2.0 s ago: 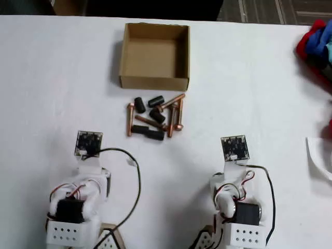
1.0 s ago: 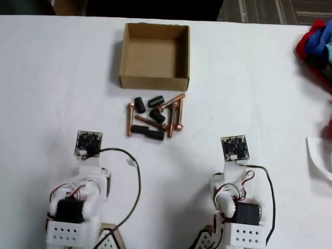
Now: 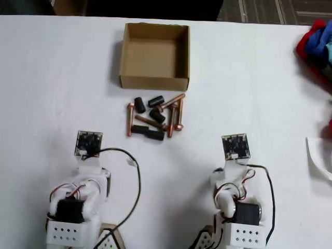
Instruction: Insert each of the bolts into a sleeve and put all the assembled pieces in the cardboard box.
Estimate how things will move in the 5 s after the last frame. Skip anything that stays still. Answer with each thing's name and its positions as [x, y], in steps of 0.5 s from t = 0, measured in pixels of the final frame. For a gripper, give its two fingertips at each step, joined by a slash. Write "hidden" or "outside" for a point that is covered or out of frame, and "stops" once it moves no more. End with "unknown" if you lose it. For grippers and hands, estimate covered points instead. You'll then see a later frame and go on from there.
right gripper: [225, 168]/[229, 168] [220, 146]/[226, 144] [211, 125]/[217, 123] [182, 119]/[186, 114] [149, 132]/[155, 124] [148, 137]/[156, 128] [147, 139]/[156, 129] [148, 134]/[157, 123] [152, 132]/[161, 122] [154, 135]/[163, 125] [154, 132]/[163, 121]

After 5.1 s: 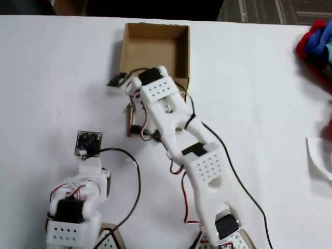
copper bolt: [130, 119] [130, 119] [130, 119] [130, 119] [129, 119] [126, 119] [126, 119] stops
black sleeve: [139, 130] hidden hidden hidden hidden [133, 131] [133, 131] [131, 130] stops
right gripper: [155, 131]/[163, 120] [152, 133]/[161, 122] [149, 135]/[158, 125] [149, 138]/[158, 128] [149, 142]/[159, 131] [148, 141]/[158, 131] [148, 141]/[157, 131] [147, 141]/[155, 132] [147, 140]/[154, 133] [148, 139]/[154, 133] [150, 136]/[156, 130]

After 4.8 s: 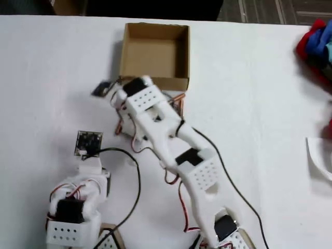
black sleeve: [150, 137] [160, 133] [175, 134] hidden hidden hidden hidden hidden hidden hidden hidden
left gripper: [96, 169]/[92, 169] [96, 169]/[92, 169] [96, 169]/[92, 169] [96, 166]/[91, 166] [91, 152]/[87, 152] [86, 138]/[82, 138] [97, 130]/[92, 129] [111, 124]/[105, 123] [118, 120]/[104, 119] [123, 114]/[107, 113] [128, 112]/[112, 109]
right gripper: [147, 139]/[154, 132] [156, 134]/[163, 128] [171, 135]/[178, 130] [170, 136]/[178, 131] [166, 135]/[174, 130] [162, 134]/[170, 129] stops

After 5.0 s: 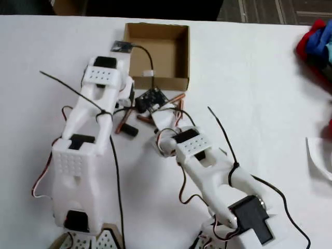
black sleeve: [129, 130] [130, 130] [131, 130] [132, 131] [132, 131] [133, 131] [133, 132] [134, 132] [135, 132] [138, 133] [139, 133]
left gripper: [128, 112]/[112, 109] [130, 114]/[113, 111] [131, 116]/[115, 113] [135, 115]/[119, 111] [136, 114]/[121, 111] [136, 115]/[122, 111] [137, 116]/[124, 112] [136, 119]/[126, 114] [133, 119]/[127, 116] [133, 120]/[128, 117] [133, 114]/[127, 112]

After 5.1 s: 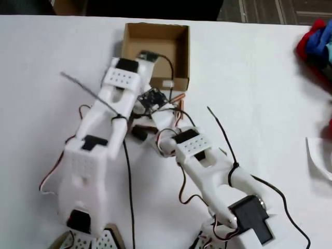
copper bolt: [130, 115] [116, 127] hidden [100, 96] [101, 88] [117, 63] [120, 66] [122, 69] [129, 67] [149, 61] [161, 62]
black sleeve: hidden hidden [144, 116] [170, 96] [168, 98] [177, 93] [177, 97] [177, 100] [176, 103] [175, 107] [180, 100]
left gripper: [133, 113]/[127, 111] [120, 123]/[114, 121] [114, 113]/[107, 112] [102, 92]/[96, 92] [105, 83]/[98, 84] [121, 60]/[114, 62] [124, 63]/[116, 64] [127, 66]/[118, 66] [132, 65]/[124, 64] [154, 58]/[145, 57] [166, 61]/[157, 59]
right gripper: [161, 134]/[169, 129] [155, 129]/[163, 124] [140, 118]/[148, 113] [165, 99]/[175, 95] [163, 99]/[172, 95] [172, 95]/[182, 91] [172, 98]/[182, 95] [172, 101]/[182, 98] [171, 104]/[181, 102] [169, 108]/[180, 104] [174, 102]/[186, 97]

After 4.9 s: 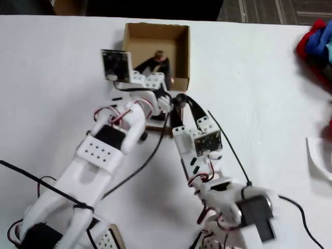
copper bolt: [159, 60] [167, 68] [174, 76] [178, 80] [181, 83] [183, 90] [185, 95] [189, 96] [187, 80] [187, 94] hidden
black sleeve: [180, 100] [181, 101] [181, 102] hidden hidden [183, 101] [185, 100] [189, 100] [187, 85] [187, 100] hidden
left gripper: [164, 59]/[156, 58] [172, 68]/[163, 66] [179, 77]/[171, 74] [183, 81]/[175, 78] [186, 84]/[178, 81] [186, 92]/[179, 89] [188, 93]/[175, 88] [164, 87]/[145, 83] [108, 104]/[91, 103] [98, 116]/[82, 116] [99, 120]/[84, 120]
right gripper: [174, 102]/[186, 97] [175, 103]/[186, 98] [176, 104]/[187, 99] [177, 104]/[187, 100] [177, 104]/[188, 100] [178, 103]/[188, 98] [180, 102]/[191, 97] [183, 101]/[195, 97] [182, 85]/[193, 81] [181, 100]/[192, 96] [176, 94]/[186, 90]

